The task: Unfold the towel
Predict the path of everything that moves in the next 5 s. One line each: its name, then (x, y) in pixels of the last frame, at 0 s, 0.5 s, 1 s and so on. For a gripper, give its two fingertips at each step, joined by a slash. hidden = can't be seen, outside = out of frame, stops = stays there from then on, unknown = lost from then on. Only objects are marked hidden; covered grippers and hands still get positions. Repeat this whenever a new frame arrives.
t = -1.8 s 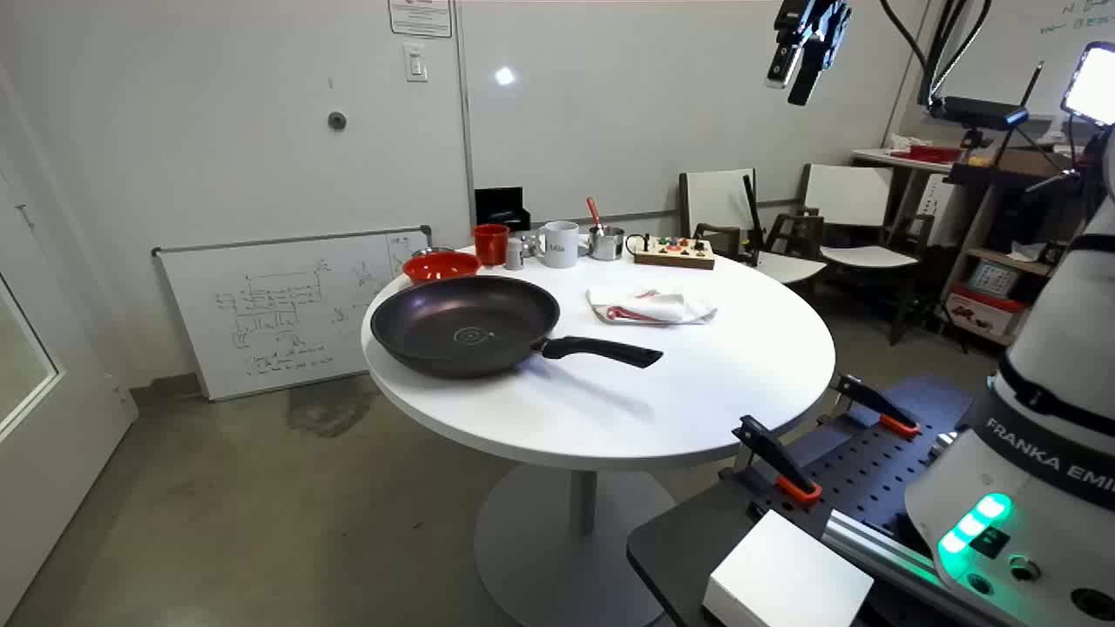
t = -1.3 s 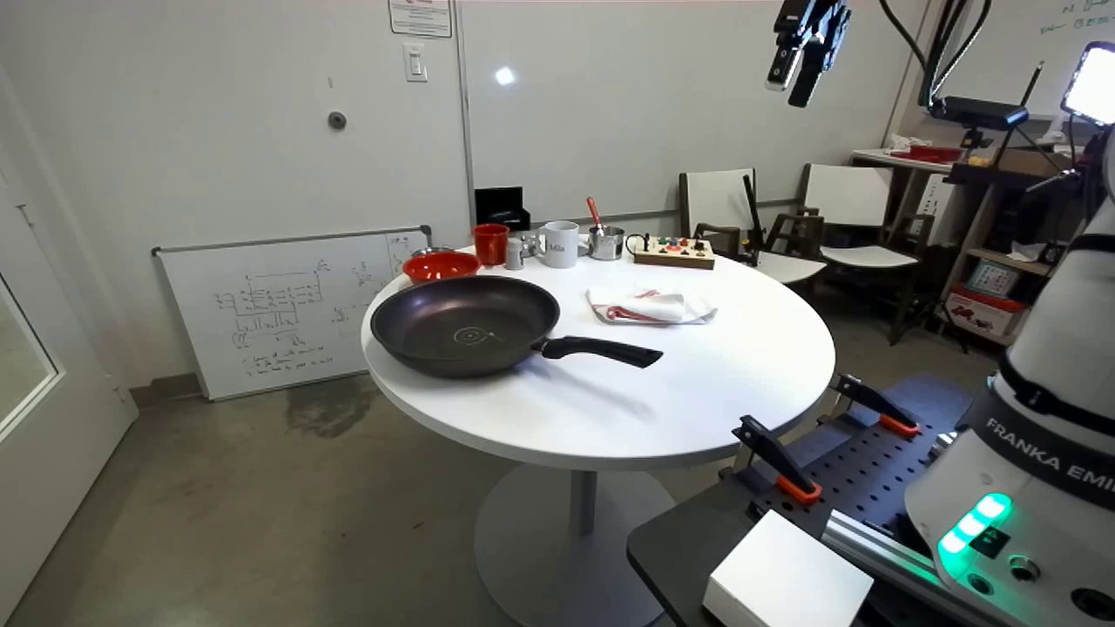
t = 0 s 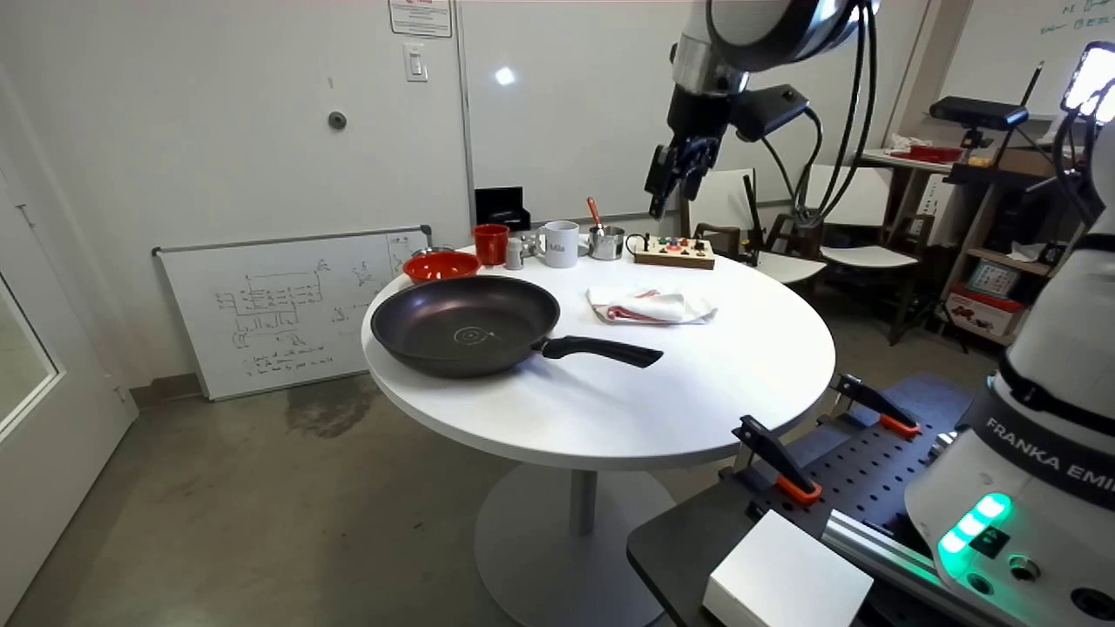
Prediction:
gripper: (684, 198)/(654, 218) (685, 265)/(648, 280) (682, 303)/(642, 312) (666, 268)/(628, 280) (668, 280)/(630, 290) (672, 298)/(636, 308) (673, 302)/(640, 318) (675, 306)/(645, 324) (672, 300)/(643, 318) (658, 303)/(638, 316) (649, 302)/(645, 304)

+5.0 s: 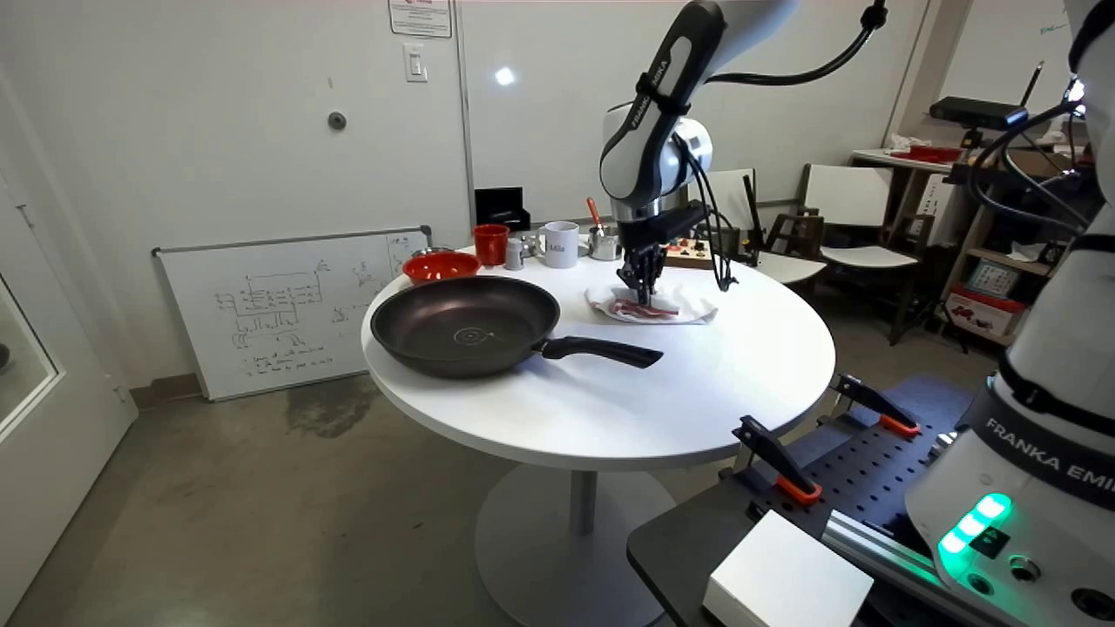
white towel with red stripes: (650, 305) (627, 276) (617, 268) (617, 291) (620, 302) (623, 313) (625, 321) stops
gripper: (649, 302)/(645, 304) (629, 238)/(627, 241) (618, 231)/(617, 234) (606, 254)/(608, 257) (602, 278)/(605, 281) (587, 278)/(601, 286) (577, 281)/(598, 290) (589, 286)/(602, 294) (618, 278)/(630, 295) (623, 287)/(616, 306) (644, 286)/(621, 307)

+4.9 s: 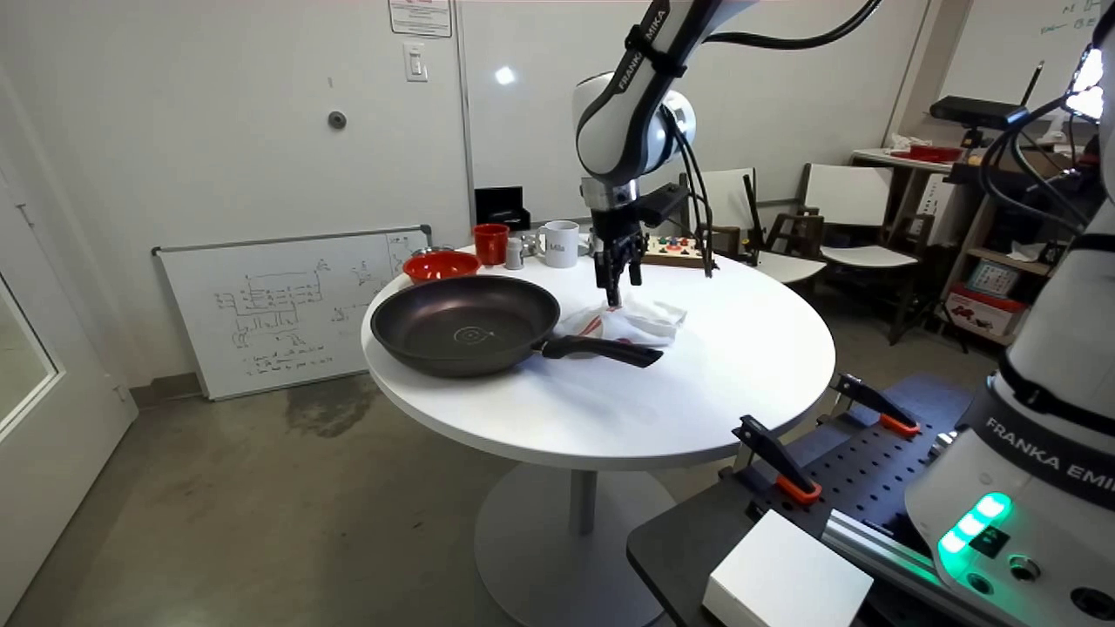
gripper: (635, 285)/(615, 307) (656, 293)/(624, 313) (619, 305)/(587, 317) (615, 314)/(587, 328) (608, 326)/(595, 334) (610, 324)/(602, 332) (611, 313)/(594, 333) (614, 307)/(599, 331) (613, 308)/(596, 333) (617, 314)/(598, 340) (617, 328)/(605, 344)

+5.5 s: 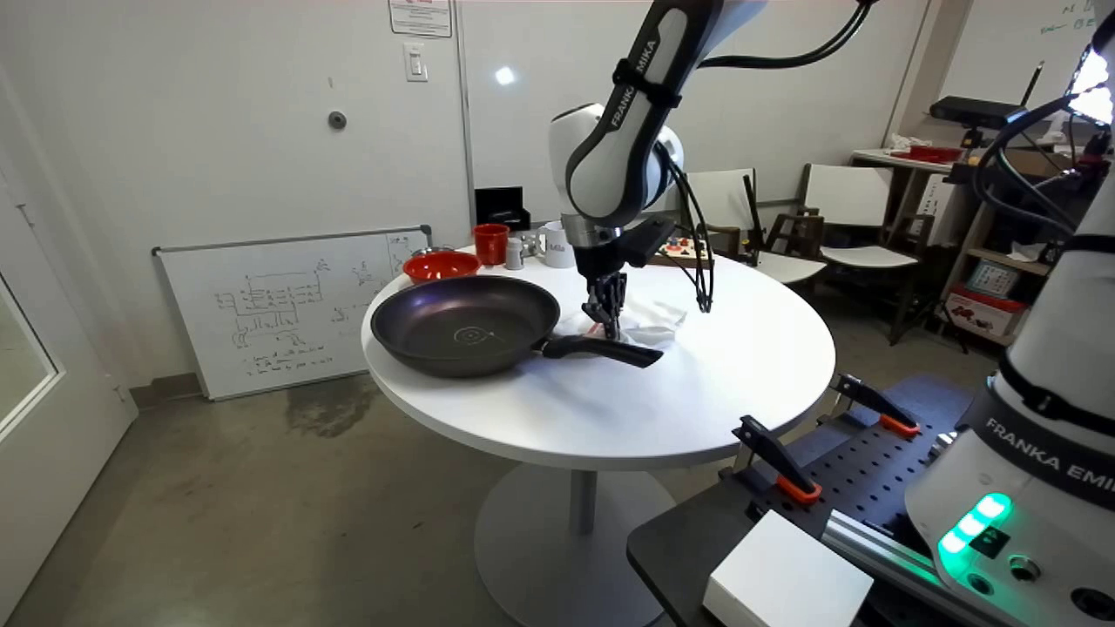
white towel with red stripes: (625, 322) (635, 316) (654, 306) (674, 300) (681, 303) (672, 318) (667, 327) stops
gripper: (613, 336)/(612, 338) (623, 316)/(622, 318) (654, 284)/(652, 286) (670, 275)/(669, 277) (675, 276)/(673, 279) (670, 270)/(666, 277) (659, 268)/(659, 269) (659, 278)/(648, 291) (671, 293)/(644, 313) (655, 315)/(644, 320) (643, 322)/(642, 323)

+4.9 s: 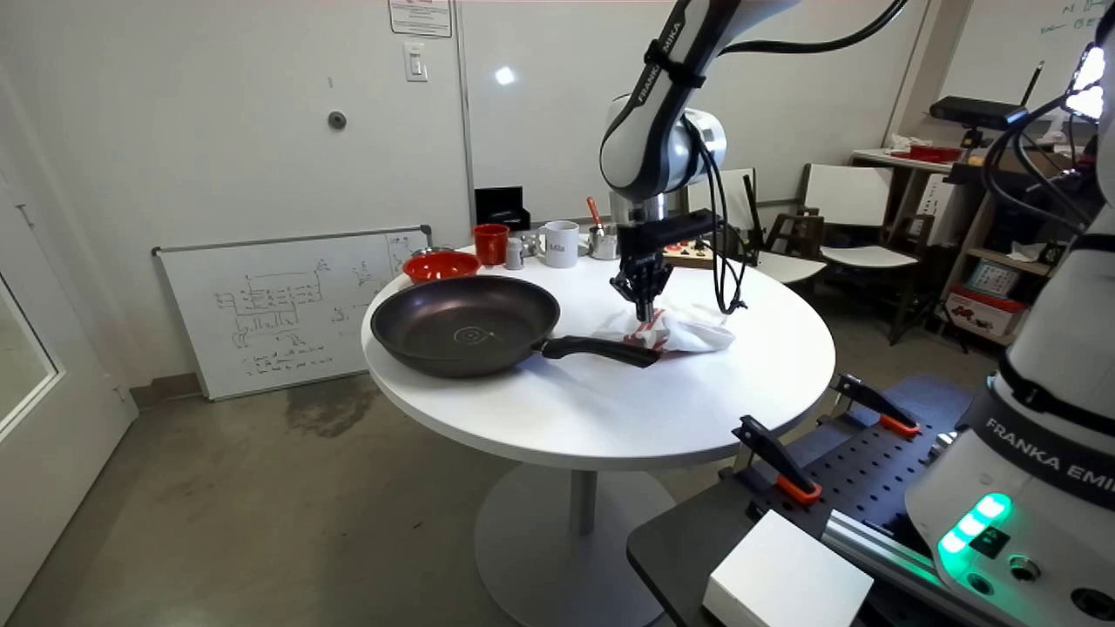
gripper: (645, 321)/(644, 322) (646, 321)/(645, 322) (650, 328)/(649, 328) (665, 332)/(664, 332) (674, 323)/(673, 323) (673, 322)/(672, 323) (670, 336)/(668, 337) (687, 340)/(686, 340) (692, 351)/(691, 351) (699, 362)/(698, 362) (683, 349)/(681, 349)

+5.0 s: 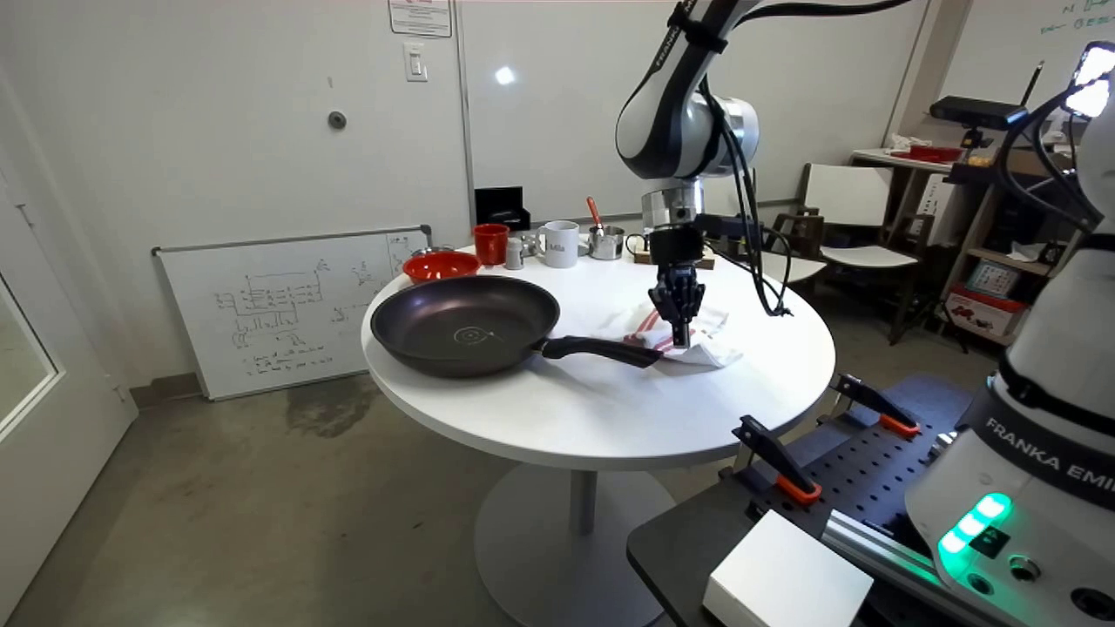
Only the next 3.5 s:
gripper: (683, 349)/(681, 349) (682, 346)/(679, 347) (684, 353)/(682, 354) (689, 352)/(687, 353) (678, 347)/(676, 348) (647, 298)/(645, 299) (636, 280)/(634, 280) (638, 275)/(636, 275)

